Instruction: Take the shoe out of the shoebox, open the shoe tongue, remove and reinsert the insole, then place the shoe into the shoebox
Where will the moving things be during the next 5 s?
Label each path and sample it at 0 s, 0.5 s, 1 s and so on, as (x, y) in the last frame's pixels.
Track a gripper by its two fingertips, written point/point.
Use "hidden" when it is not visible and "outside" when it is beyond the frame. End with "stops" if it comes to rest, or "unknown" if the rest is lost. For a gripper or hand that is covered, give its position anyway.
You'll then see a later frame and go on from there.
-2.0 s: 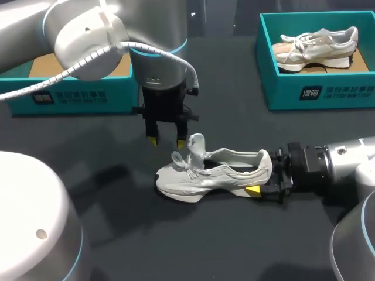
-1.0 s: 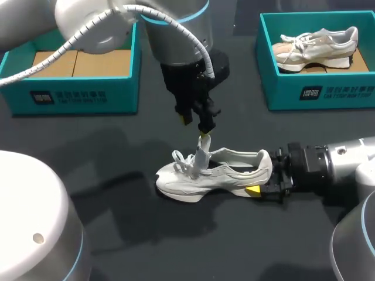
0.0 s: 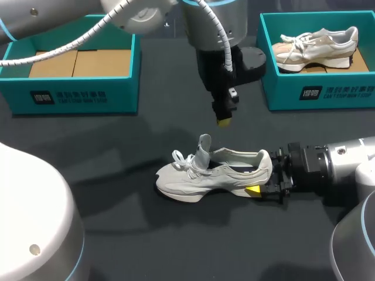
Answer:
robot's left gripper: (224, 125)/(224, 125) (243, 149)/(243, 149) (243, 151)/(243, 151) (240, 158)/(240, 158) (239, 163)/(239, 163) (237, 168)/(237, 168) (230, 174)/(230, 174) (222, 180)/(222, 180) (222, 180)/(222, 188) (224, 178)/(223, 190) (225, 177)/(225, 185)

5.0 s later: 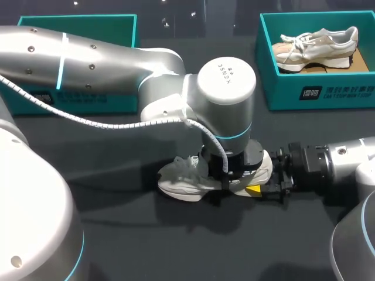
blue and black insole: (217, 175) (216, 174) (215, 172) (214, 170) (213, 167) (210, 162) (214, 163) (217, 160) (219, 164) stops
robot's left gripper: (225, 177)/(225, 185) (224, 175)/(225, 180) (223, 172)/(223, 173) (217, 169)/(217, 170) (214, 167)/(215, 168) (210, 161)/(210, 162) (218, 162)/(218, 163) (223, 158)/(223, 159) (224, 153)/(227, 162) (232, 154)/(235, 166) (237, 156)/(241, 169)

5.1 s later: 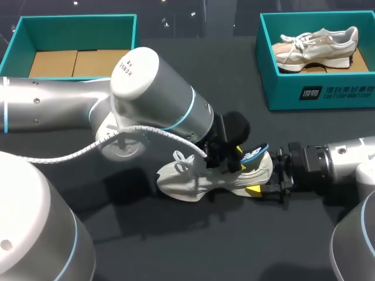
blue and black insole: (219, 165) (220, 164) (226, 161) (228, 161) (230, 160) (230, 160) (230, 160) (234, 158) (244, 150) (258, 137) (256, 129)
robot's left gripper: (239, 156)/(242, 169) (246, 160)/(247, 164) (251, 153)/(251, 154) (257, 148)/(257, 150) (250, 147)/(255, 159) (248, 150)/(252, 165) (248, 151)/(253, 165) (252, 156)/(253, 158) (264, 149)/(264, 150) (278, 138)/(279, 139) (274, 133)/(275, 135)

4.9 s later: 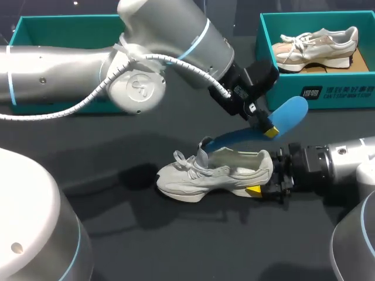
blue and black insole: (255, 132) (254, 118) (236, 105) (231, 99) (225, 94) (215, 98) (207, 103) (203, 105) stops
robot's left gripper: (274, 133)/(275, 134) (280, 111)/(281, 111) (258, 96)/(258, 97) (258, 73)/(258, 74) (246, 80)/(247, 80) (237, 83)/(237, 84) (223, 88)/(223, 89) (221, 91)/(221, 92) stops
robot's right gripper: (247, 190)/(245, 167) (247, 190)/(245, 167) (247, 190)/(245, 167) (247, 190)/(245, 167) (247, 190)/(245, 167) (247, 190)/(245, 167) (247, 190)/(245, 167) (247, 190)/(245, 167) (256, 193)/(252, 167) (271, 190)/(266, 166) (274, 186)/(272, 163)

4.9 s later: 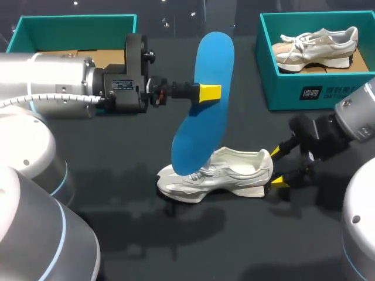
white sneaker: (214, 175) (214, 175) (214, 175) (214, 175) (214, 175) (214, 175) (214, 175) (214, 175) (214, 175) (213, 175) (211, 164)
robot's right gripper: (274, 186)/(272, 163) (266, 179)/(267, 156) (264, 180)/(266, 156) (259, 176)/(261, 150) (253, 164)/(252, 138) (245, 160)/(243, 135) (239, 164)/(236, 139) (234, 166)/(231, 144) (231, 166)/(229, 154) (229, 163)/(229, 162) (230, 158)/(230, 157)

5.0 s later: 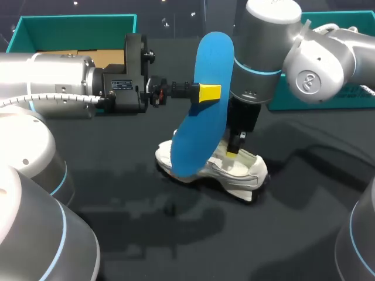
white sneaker: (211, 164) (210, 157) (209, 157) (208, 157) (211, 160) (213, 163) (215, 165) stops
robot's right gripper: (230, 158)/(230, 157) (229, 157)/(230, 156) (226, 157)/(227, 157) (218, 162)/(219, 161) (221, 167)/(223, 167) (224, 174)/(225, 174) (227, 176)/(228, 176) (224, 177)/(232, 177) (213, 169)/(240, 171) (229, 167)/(254, 170) (237, 150)/(256, 158)

